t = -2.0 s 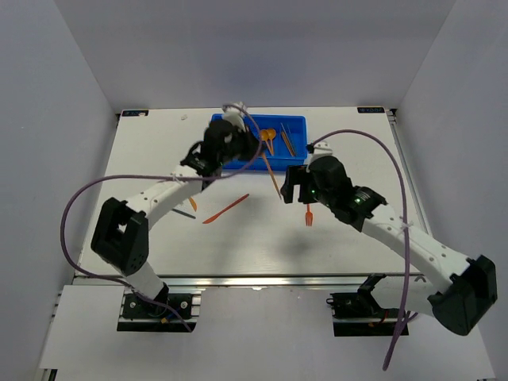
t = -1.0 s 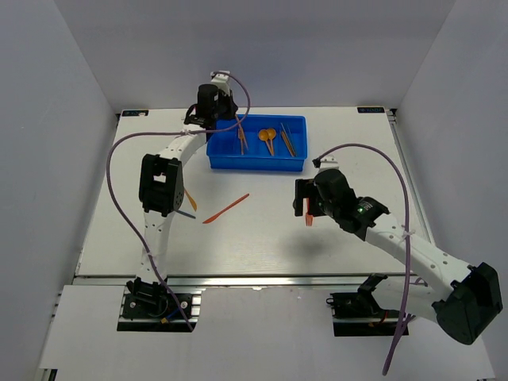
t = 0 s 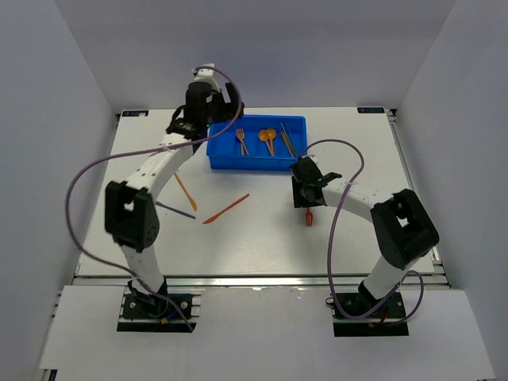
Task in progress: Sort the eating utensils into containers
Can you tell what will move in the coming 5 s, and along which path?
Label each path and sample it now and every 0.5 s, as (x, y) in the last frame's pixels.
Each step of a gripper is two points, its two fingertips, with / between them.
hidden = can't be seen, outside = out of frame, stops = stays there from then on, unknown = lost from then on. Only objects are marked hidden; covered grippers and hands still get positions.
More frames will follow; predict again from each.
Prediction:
red fork: (308, 204) (308, 204) (293, 193) (270, 191) (254, 144) (243, 126) (244, 138) stops
robot's left gripper: (219, 109)/(243, 105) (197, 148)/(221, 139) (242, 182)/(261, 178) (263, 180)/(273, 177) (261, 141)/(261, 141) (240, 106)/(240, 106) (242, 131)/(246, 130) (237, 111)/(257, 105) (234, 177)/(257, 185) (231, 205)/(246, 214) (235, 202)/(243, 208)
robot's right gripper: (300, 203)/(312, 202) (307, 205)/(308, 204) (294, 195)/(294, 195) (270, 191)/(270, 191) (268, 188)/(290, 184) (286, 198)/(309, 194) (289, 198)/(312, 194) (285, 201)/(308, 197) (295, 200)/(319, 197) (298, 205)/(321, 200) (297, 207)/(321, 201)

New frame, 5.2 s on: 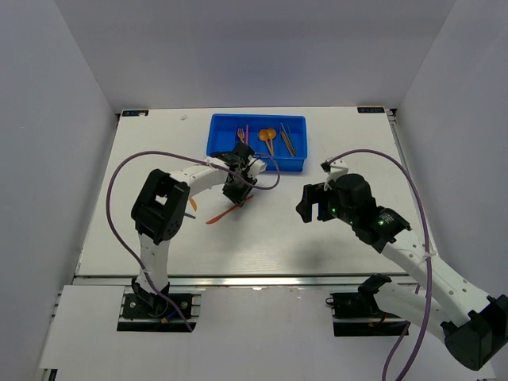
red knife: (229, 210) (240, 214) (241, 195) (231, 130) (226, 130) (229, 137) stops
robot's left gripper: (237, 203)/(242, 206) (249, 208)/(250, 209) (253, 191)/(254, 192) (224, 95)/(225, 94) (222, 117)/(223, 116) (219, 127)/(229, 125) (190, 106)/(213, 96) (173, 177)/(193, 164) (170, 186)/(180, 179) (176, 183)/(178, 182) (178, 182)/(178, 182)

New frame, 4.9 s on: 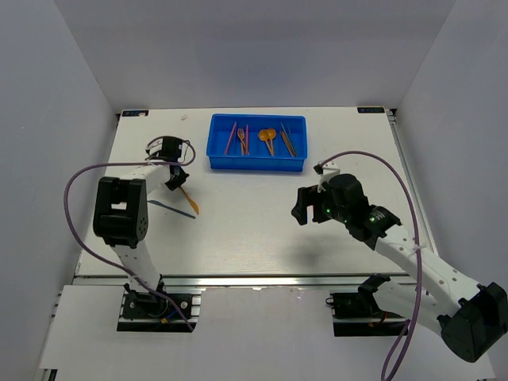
orange knife: (187, 196) (203, 147) (222, 127) (224, 137) (222, 142) stops
robot's left gripper: (178, 184)/(178, 184) (194, 118)/(194, 118) (222, 110)/(222, 110) (214, 128)/(225, 124) (166, 138)/(183, 117) (169, 221)/(179, 205) (175, 226)/(185, 210) (181, 216)/(182, 215) (183, 191)/(183, 191) (223, 141)/(223, 141) (228, 142)/(228, 142)

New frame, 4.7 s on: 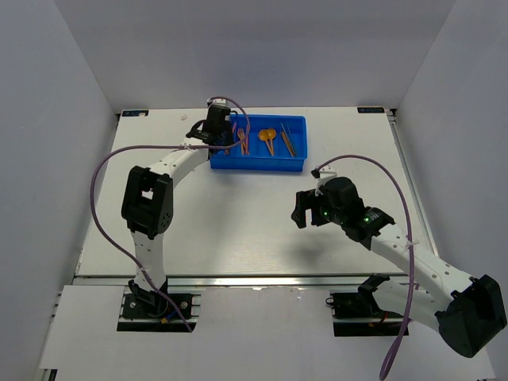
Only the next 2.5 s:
robot's left gripper: (228, 142)/(228, 142) (228, 139)/(228, 139) (228, 145)/(228, 145) (219, 150)/(233, 146) (174, 138)/(199, 127) (131, 193)/(159, 180)
robot's right gripper: (292, 215)/(314, 209) (292, 215)/(314, 209) (292, 215)/(314, 209) (292, 216)/(314, 209) (309, 194)/(336, 192) (332, 191)/(360, 192)

